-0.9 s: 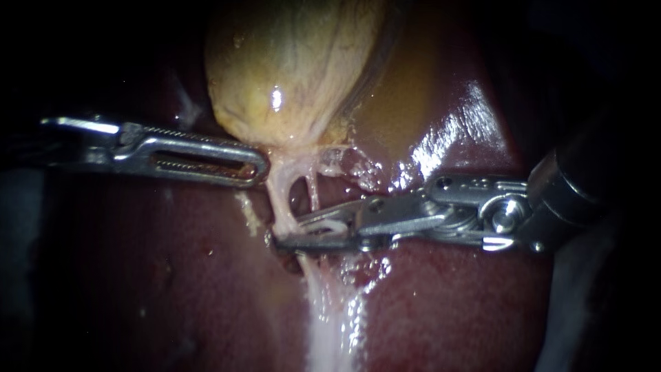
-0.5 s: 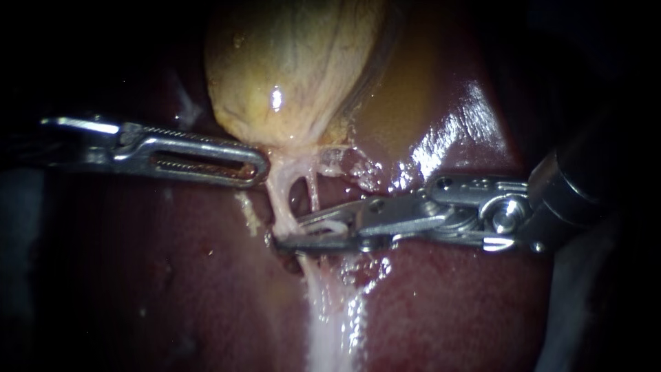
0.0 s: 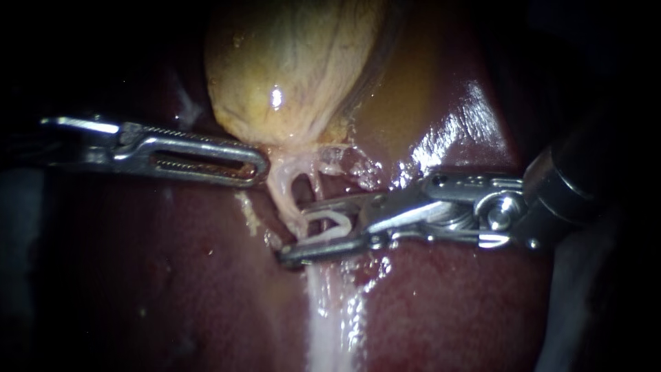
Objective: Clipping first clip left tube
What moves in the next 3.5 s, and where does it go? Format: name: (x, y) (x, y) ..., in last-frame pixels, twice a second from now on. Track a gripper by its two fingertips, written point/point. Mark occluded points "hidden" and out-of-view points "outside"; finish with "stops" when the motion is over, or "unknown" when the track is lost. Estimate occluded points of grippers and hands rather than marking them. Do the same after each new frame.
white surgical clip: (315, 232) (313, 236) (306, 249) (299, 268) (294, 292) (287, 295) (284, 285) (282, 279)
right gripper: (280, 258)/(290, 217) (278, 263)/(289, 217) (269, 277)/(284, 231) (262, 301)/(268, 251) (260, 328)/(259, 279) (253, 330)/(250, 283) (247, 305)/(245, 281) (243, 290)/(242, 279)

